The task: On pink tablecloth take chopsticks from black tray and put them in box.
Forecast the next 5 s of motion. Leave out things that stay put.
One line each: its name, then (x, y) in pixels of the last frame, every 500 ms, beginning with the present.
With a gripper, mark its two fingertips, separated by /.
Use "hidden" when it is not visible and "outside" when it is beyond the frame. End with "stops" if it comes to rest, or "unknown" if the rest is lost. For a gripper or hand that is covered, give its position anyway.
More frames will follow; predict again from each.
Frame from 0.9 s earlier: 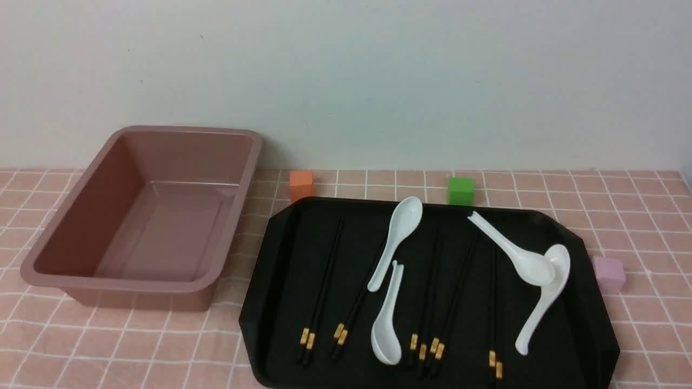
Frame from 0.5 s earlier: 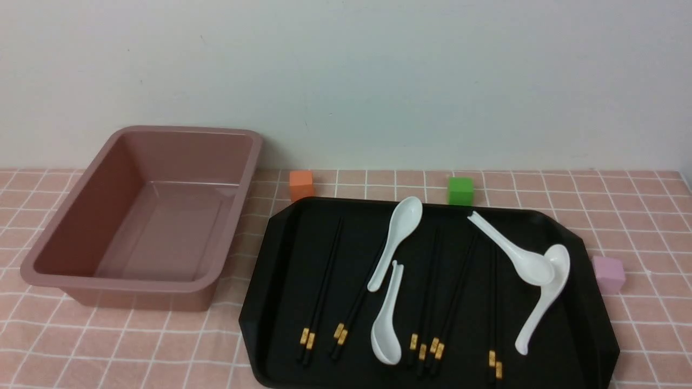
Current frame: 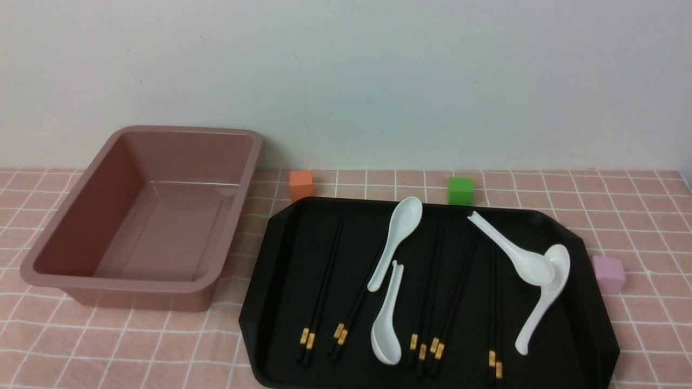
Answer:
black chopstick with gold band: (320, 290) (320, 290) (320, 290) (320, 290) (320, 290) (320, 289) (300, 276) (208, 216) (150, 190) (144, 216) (138, 238)
black chopstick with gold band: (324, 292) (324, 292) (324, 292) (324, 292) (324, 292) (324, 292) (304, 278) (213, 217) (162, 191) (174, 217) (183, 238)
robot's left gripper: outside (10, 365)/(12, 351) (135, 338)/(135, 338) (282, 322)/(282, 322) (303, 305)/(325, 311) (303, 308)/(324, 315) (313, 302)/(323, 304) (188, 189)/(200, 189) (139, 202)/(152, 201) (94, 157)/(124, 155) (43, 222)/(43, 222)

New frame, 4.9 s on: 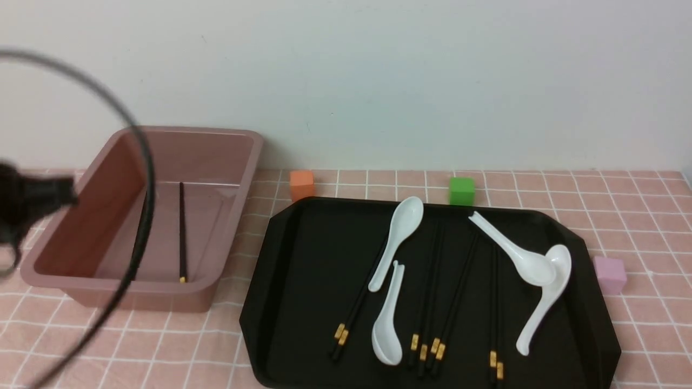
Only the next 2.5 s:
robot's left gripper: (50, 192)/(50, 192) (27, 297)/(27, 297) (23, 326)/(23, 326) outside stops

